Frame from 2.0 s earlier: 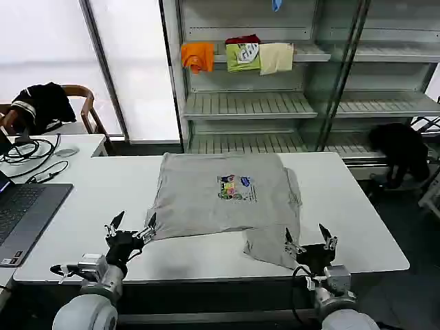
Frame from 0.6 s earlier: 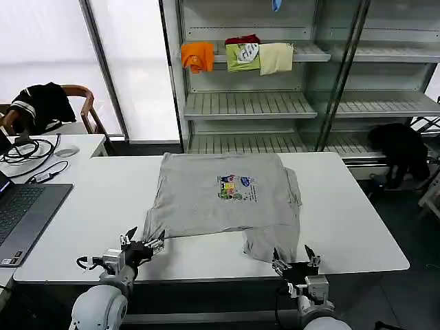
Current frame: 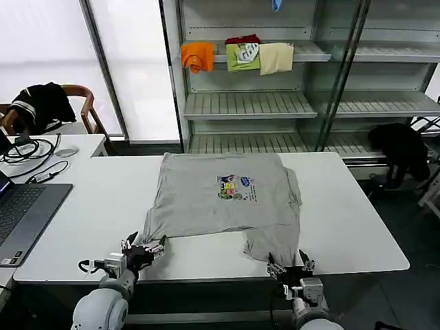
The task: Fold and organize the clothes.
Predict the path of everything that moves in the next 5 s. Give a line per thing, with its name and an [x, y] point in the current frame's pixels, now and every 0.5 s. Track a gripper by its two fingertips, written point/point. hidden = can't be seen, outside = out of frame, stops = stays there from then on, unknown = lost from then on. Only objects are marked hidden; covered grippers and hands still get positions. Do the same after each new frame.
grey printed T-shirt: [227, 201] [227, 200] [226, 200] [225, 199] [224, 193] [223, 186] [223, 183] stops
robot's left gripper: [153, 234]/[153, 234] [156, 237]/[157, 237] [155, 237]/[155, 237] [148, 231]/[148, 231] [151, 214]/[152, 214] [153, 194]/[153, 194] [153, 185]/[154, 185] [145, 183]/[165, 184] [142, 179]/[163, 180] [137, 181]/[159, 182] [135, 185]/[157, 186]
robot's right gripper: [281, 250]/[282, 250] [282, 251]/[282, 251] [285, 247]/[285, 247] [290, 231]/[290, 231] [290, 203]/[290, 203] [281, 177]/[281, 177] [271, 168]/[271, 168] [259, 172]/[280, 171] [255, 162]/[275, 166] [258, 167]/[279, 172] [272, 173]/[295, 177]

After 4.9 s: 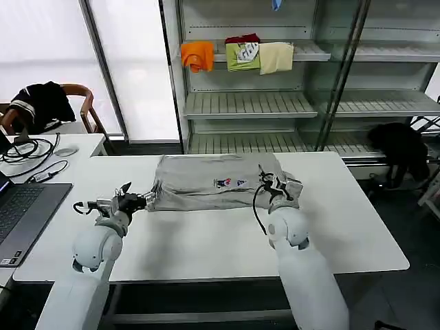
grey printed T-shirt: [222, 182] [222, 182] [222, 182] [222, 182] [222, 182] [222, 182] [223, 183] [224, 186] [228, 192] [231, 201] [232, 214]
robot's left gripper: [134, 183]/[157, 185] [139, 192]/[161, 193] [139, 198]/[161, 199] [142, 201]/[163, 202] [141, 202]/[163, 203] [151, 204]/[159, 205] [154, 208]/[157, 208] [154, 210]/[155, 210] [151, 211]/[152, 211] [147, 222]/[148, 222] [142, 241]/[143, 241]
robot's right gripper: [269, 171]/[291, 175] [283, 184]/[306, 186] [287, 190]/[310, 190] [283, 194]/[306, 193] [282, 199]/[304, 197] [288, 202]/[294, 201] [291, 206]/[291, 206] [295, 210]/[295, 210] [298, 208]/[298, 208] [313, 220]/[313, 220] [314, 239]/[317, 239]

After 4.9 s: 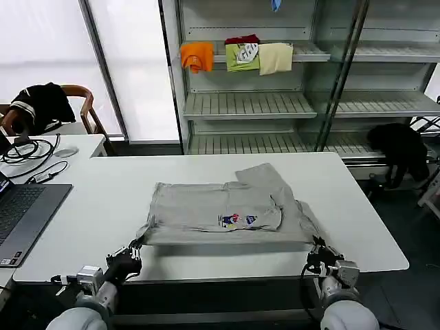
grey printed T-shirt: [232, 212] [231, 219] [230, 223] stops
robot's left gripper: [143, 238]/[143, 238] [130, 250]/[155, 252] [126, 247]/[152, 249] [117, 210]/[145, 214] [133, 174]/[158, 180] [147, 165]/[168, 169] [153, 174]/[173, 177] [152, 182]/[171, 185] [149, 183]/[168, 186] [164, 190]/[164, 190] [167, 191]/[168, 192]
robot's right gripper: [316, 237]/[316, 237] [300, 245]/[327, 248] [307, 239]/[335, 242] [318, 195]/[346, 198] [298, 152]/[322, 152] [278, 145]/[299, 143] [266, 160]/[285, 157] [264, 169]/[282, 166] [260, 172]/[279, 170] [272, 175]/[272, 175] [276, 178]/[276, 178]

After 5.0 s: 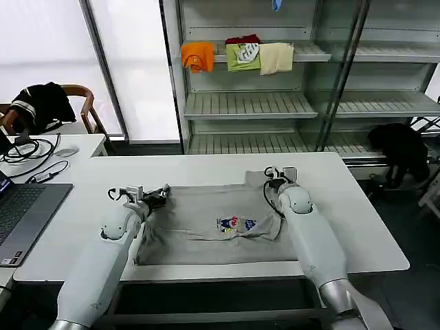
grey printed T-shirt: [230, 223] [230, 223] [230, 222] [229, 223] [227, 233] [227, 236] [227, 237] [227, 239] [227, 241] stops
robot's left gripper: [167, 191]/[168, 192] [166, 186]/[166, 186] [163, 180]/[164, 180] [159, 190]/[160, 190] [158, 206]/[158, 207] [149, 215]/[168, 221] [148, 215]/[170, 221] [145, 213]/[168, 219] [144, 214]/[167, 220] [135, 218]/[158, 220] [138, 224]/[160, 224]
robot's right gripper: [276, 178]/[276, 178] [274, 166]/[274, 166] [275, 158]/[275, 158] [283, 171]/[283, 171] [290, 199]/[290, 199] [291, 221]/[291, 221] [280, 229]/[304, 229] [287, 235]/[312, 235] [294, 227]/[320, 226] [300, 210]/[327, 209] [300, 206]/[327, 205]

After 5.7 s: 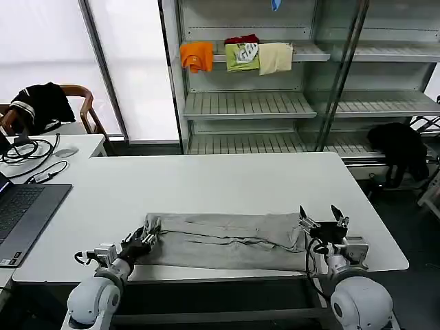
grey printed T-shirt: [225, 242] [220, 241] [159, 232] [119, 226] [132, 226] [150, 227] stops
robot's left gripper: [153, 227]/[153, 227] [148, 222]/[148, 222] [95, 207]/[95, 207] [40, 187]/[40, 187] [100, 186]/[101, 186] [156, 199]/[156, 199] [168, 203]/[189, 213] [184, 211]/[206, 219] [183, 194]/[205, 197] [132, 193]/[154, 192] [118, 202]/[139, 200]
robot's right gripper: [302, 203]/[329, 202] [302, 201]/[329, 200] [304, 199]/[331, 198] [305, 201]/[332, 201] [311, 207]/[339, 208] [313, 216]/[340, 218] [311, 221]/[338, 223] [309, 220]/[335, 221] [305, 214]/[332, 214] [302, 210]/[328, 210] [304, 211]/[330, 210]

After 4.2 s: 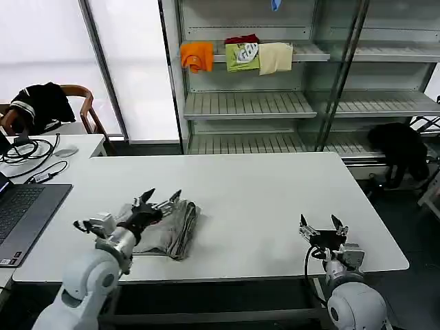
grey printed T-shirt: [151, 230] [151, 230] [151, 230] [151, 230] [152, 229] [144, 226] [111, 216] [75, 204] [121, 204] [178, 206] [217, 211]
robot's left gripper: [161, 190]/[183, 191] [125, 196]/[147, 195] [115, 208]/[137, 205] [116, 217]/[137, 215] [130, 220]/[130, 220] [128, 219]/[129, 219] [85, 198]/[85, 198] [50, 177]/[51, 177] [136, 185]/[136, 185] [197, 187]/[219, 192] [245, 185]/[267, 189]
robot's right gripper: [302, 212]/[329, 212] [302, 210]/[329, 210] [303, 212]/[330, 211] [303, 212]/[329, 211] [303, 212]/[329, 211] [303, 210]/[329, 210] [302, 209]/[328, 208] [304, 211]/[330, 211] [306, 215]/[332, 215] [301, 218]/[328, 219] [289, 217]/[315, 218]

